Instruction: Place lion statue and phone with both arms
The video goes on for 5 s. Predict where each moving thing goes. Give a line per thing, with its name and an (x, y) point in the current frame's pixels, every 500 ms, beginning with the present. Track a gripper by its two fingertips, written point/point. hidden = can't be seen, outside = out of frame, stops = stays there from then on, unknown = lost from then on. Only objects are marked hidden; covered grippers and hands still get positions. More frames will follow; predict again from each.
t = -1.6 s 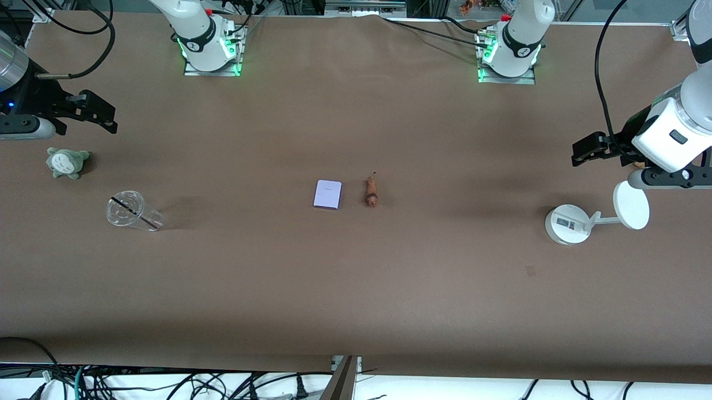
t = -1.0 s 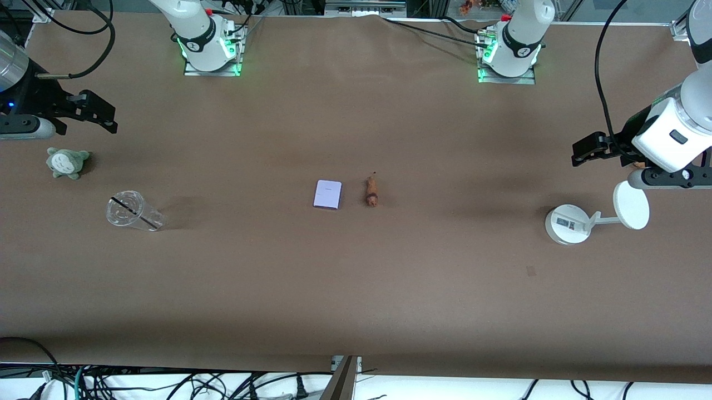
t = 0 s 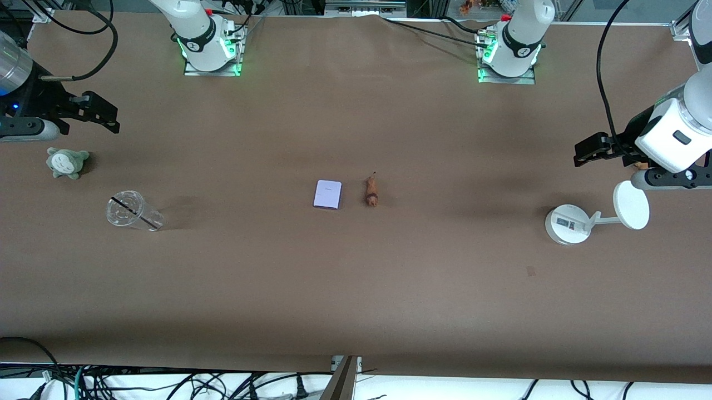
robot's left gripper: (577, 162)/(622, 161) (566, 169)/(609, 169) (519, 191)/(557, 192) (425, 220)/(459, 219) (391, 217)/(422, 216) (369, 200)/(400, 200) (353, 178)/(382, 179) (354, 181)/(383, 183) (356, 186)/(384, 188) (358, 188)/(386, 191) (361, 192)/(386, 194)
robot's right gripper: (71, 131)/(117, 130) (77, 133)/(122, 132) (87, 133)/(132, 131) (151, 144)/(193, 143) (205, 166)/(242, 169) (203, 168)/(241, 172) (203, 169)/(240, 172) (202, 169)/(240, 172) (201, 169)/(238, 173) stops

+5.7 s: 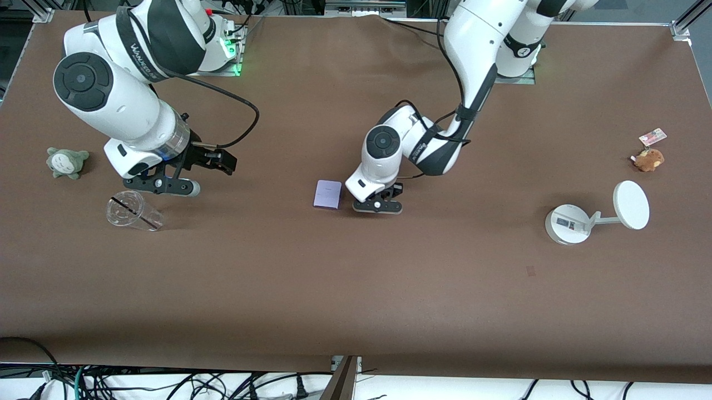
brown lion statue: hidden hidden (510, 217) (536, 218) (532, 220) (525, 220) (521, 220) stops
robot's left gripper: (371, 196)/(381, 197) (426, 214)/(438, 216) (502, 226)/(514, 227) (528, 223)/(539, 224) (526, 227)/(536, 228) (519, 227)/(530, 228) (519, 229)/(529, 230) (516, 226)/(527, 227) (512, 221)/(523, 222) (509, 216)/(525, 218) (507, 218)/(535, 221)
robot's right gripper: (191, 167)/(229, 171) (191, 167)/(228, 171) (190, 167)/(228, 171) (190, 167)/(228, 171) (190, 167)/(228, 172) (190, 167)/(228, 172) (190, 168)/(228, 172) (208, 179)/(245, 182) (253, 196)/(287, 199) (282, 196)/(313, 198) (302, 197)/(332, 201)

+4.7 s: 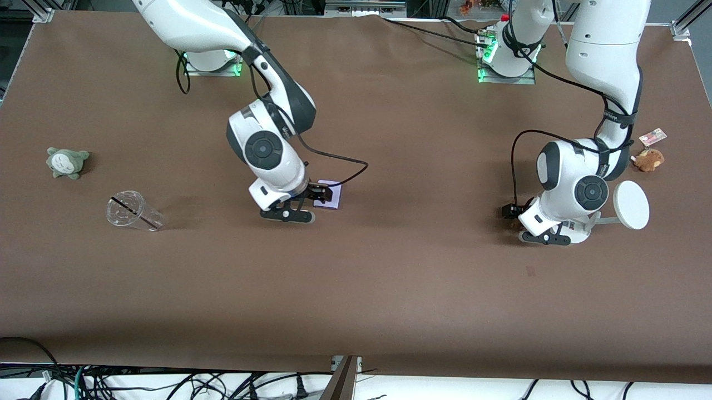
lavender folded phone: (327, 194) (327, 194) (327, 194) (327, 194) (327, 194) (327, 194) (327, 194) (314, 197) (288, 202) (242, 205) (208, 207)
robot's left gripper: (507, 216)/(532, 219) (507, 217)/(536, 220) (513, 213)/(544, 216) (564, 214)/(604, 218) (626, 190)/(669, 190) (629, 159)/(674, 160) (607, 149)/(651, 149) stops
robot's right gripper: (293, 196)/(323, 200) (305, 199)/(334, 203) (312, 198)/(339, 202) (316, 199)/(343, 202) (313, 200)/(340, 204) (312, 199)/(340, 203) (314, 199)/(337, 202) (308, 202)/(332, 205) (274, 209)/(299, 210) (226, 214)/(253, 211) (194, 218)/(220, 212)

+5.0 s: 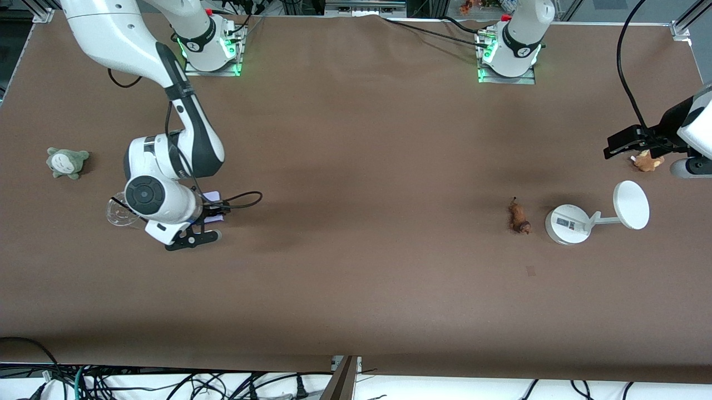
lavender folded phone: (209, 207) (190, 209) stops
robot's right gripper: (195, 218)/(222, 212) (178, 219)/(203, 213) (179, 219)/(204, 213) (177, 221)/(201, 214) (176, 221)/(200, 214) (176, 221)/(200, 214) (173, 222)/(201, 214) (173, 222)/(201, 214) (174, 223)/(203, 215) (187, 220)/(216, 213) (188, 208)/(221, 203)

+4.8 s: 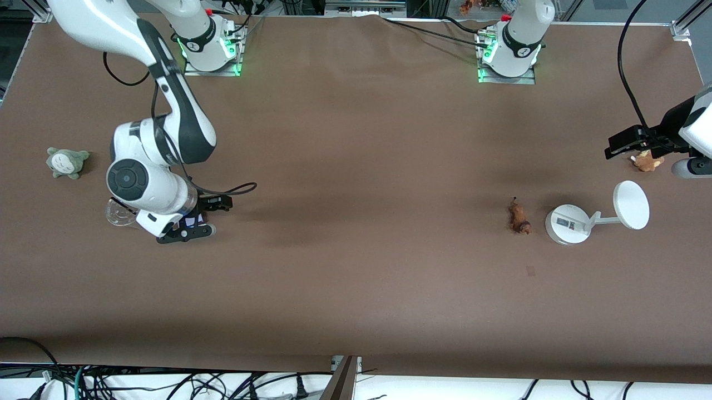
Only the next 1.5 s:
robot's right gripper: (194, 213)/(225, 208) (159, 193)/(197, 188) (121, 161)/(164, 158) (102, 141)/(147, 139)

